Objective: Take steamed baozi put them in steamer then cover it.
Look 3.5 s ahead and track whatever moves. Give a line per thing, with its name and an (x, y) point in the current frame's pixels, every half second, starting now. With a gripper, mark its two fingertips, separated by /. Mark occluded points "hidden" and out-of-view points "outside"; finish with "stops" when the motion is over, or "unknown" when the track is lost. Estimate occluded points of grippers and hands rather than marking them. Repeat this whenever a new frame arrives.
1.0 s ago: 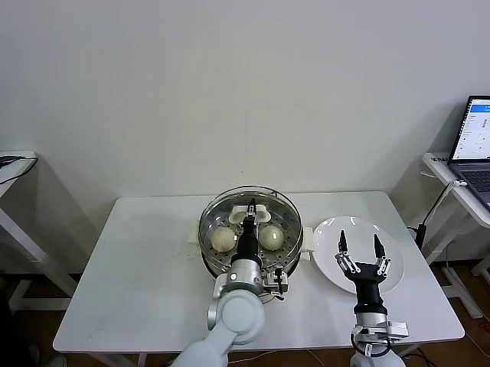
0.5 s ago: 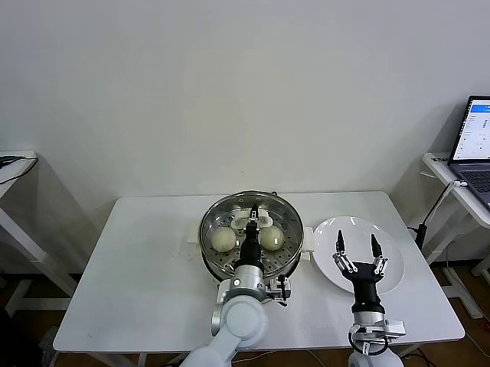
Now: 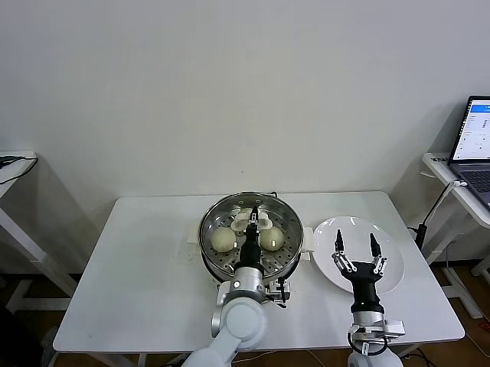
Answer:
robot's left gripper: (256, 205)/(256, 208) (256, 206)/(257, 209) (255, 201)/(255, 215) (239, 208)/(241, 229) (176, 203)/(203, 223) (120, 217)/(159, 227) (109, 227)/(149, 232) (111, 229)/(150, 235)
robot's right gripper: (374, 236)/(341, 232) (372, 235)/(340, 232) (370, 235)/(338, 232) (368, 233)/(336, 230) (368, 228)/(335, 226) (369, 223)/(335, 222) (369, 225)/(334, 224) (371, 227)/(336, 227)

